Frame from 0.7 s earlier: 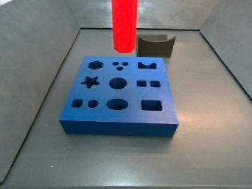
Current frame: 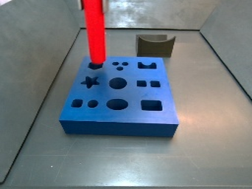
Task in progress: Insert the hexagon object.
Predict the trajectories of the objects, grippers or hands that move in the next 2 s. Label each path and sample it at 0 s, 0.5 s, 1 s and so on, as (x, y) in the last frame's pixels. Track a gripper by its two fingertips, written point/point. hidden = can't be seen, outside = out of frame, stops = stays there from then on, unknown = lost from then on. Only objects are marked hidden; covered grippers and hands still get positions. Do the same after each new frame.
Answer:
red hexagonal peg: (96, 27) (86, 31) (91, 33) (92, 37) (94, 45)
robot gripper: (81, 10)/(105, 13) (74, 15)/(94, 20) (79, 17)/(98, 22) (80, 22)/(99, 27) (81, 30)/(100, 35)

